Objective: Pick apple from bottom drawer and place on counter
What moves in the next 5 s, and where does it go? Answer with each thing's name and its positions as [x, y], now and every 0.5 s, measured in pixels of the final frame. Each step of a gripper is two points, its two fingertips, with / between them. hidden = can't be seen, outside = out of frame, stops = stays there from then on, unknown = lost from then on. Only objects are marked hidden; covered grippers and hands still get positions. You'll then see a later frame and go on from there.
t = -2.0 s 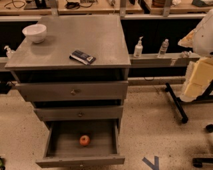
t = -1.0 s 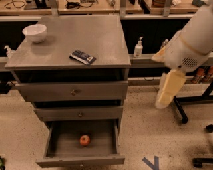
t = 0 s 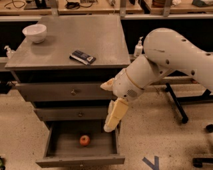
white gripper with yellow fingers: [101, 86]/[107, 130] [85, 112]/[92, 153] [78, 124]/[83, 162] [82, 123]/[86, 161] [96, 123]/[94, 160] [99, 123]/[95, 160] [99, 122]/[94, 157] [97, 123]/[89, 155] [96, 124]/[87, 154] [95, 127]/[86, 155] [95, 128]/[87, 153]

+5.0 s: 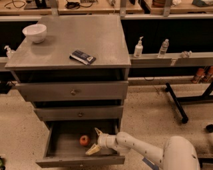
red apple: [85, 140] [85, 140] [85, 140] [85, 140] [85, 140] [85, 138] [84, 134] [87, 129] [88, 131] [88, 133] [86, 133]
white gripper with yellow fingers: [95, 128]/[87, 153] [96, 125]/[86, 149] [95, 124]/[85, 147] [92, 126]/[83, 146] [90, 129]/[83, 145] [88, 130]/[83, 144] [87, 128]/[83, 140] [91, 123]/[86, 135] [91, 125]/[86, 138] [91, 126]/[87, 140] [88, 125]/[85, 142]

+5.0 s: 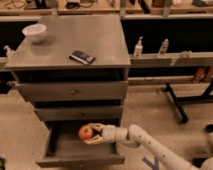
red apple: [86, 133] [85, 129] [86, 122] [88, 112] [89, 105] [91, 93] [92, 77] [96, 66] [99, 55] [103, 48] [107, 49]
white gripper with yellow fingers: [88, 125]/[85, 142] [87, 120]/[85, 138] [88, 113]/[86, 131] [90, 104]/[88, 122] [91, 96]/[89, 115] [92, 83]/[91, 103] [94, 67]/[93, 88] [98, 57]/[95, 76] [103, 47]/[98, 64] [107, 41]/[101, 56] [111, 42]/[104, 56]

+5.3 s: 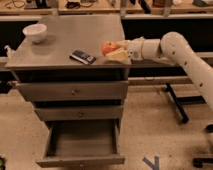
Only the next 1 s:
white gripper with yellow fingers: [114, 43]/[106, 56] [115, 42]/[105, 58] [121, 38]/[104, 63]

